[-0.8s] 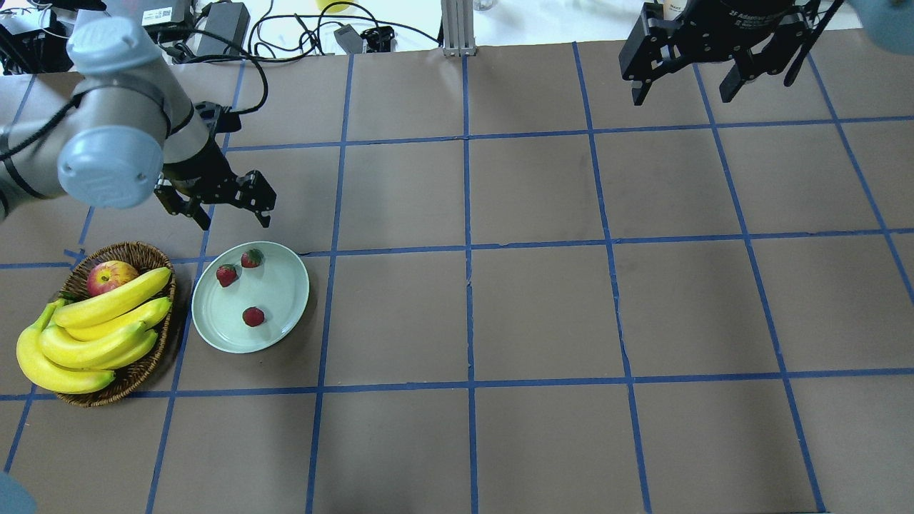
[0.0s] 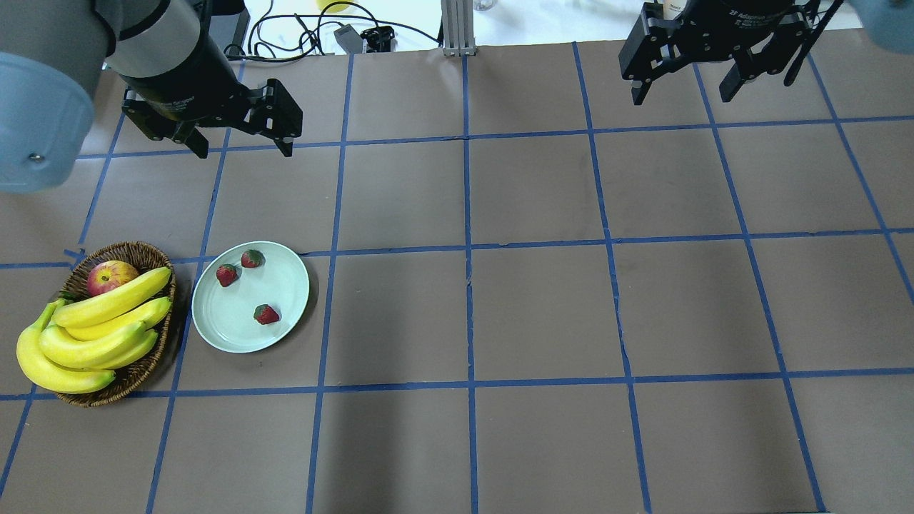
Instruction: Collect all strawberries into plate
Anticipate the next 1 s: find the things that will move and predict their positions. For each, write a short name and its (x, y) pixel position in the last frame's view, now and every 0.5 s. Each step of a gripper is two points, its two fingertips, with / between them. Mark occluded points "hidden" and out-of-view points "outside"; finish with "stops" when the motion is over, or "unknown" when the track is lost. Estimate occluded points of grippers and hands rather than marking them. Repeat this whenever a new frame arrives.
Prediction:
robot's left gripper: (209, 152)/(286, 149) (214, 134)/(295, 130) (209, 131)/(291, 126)

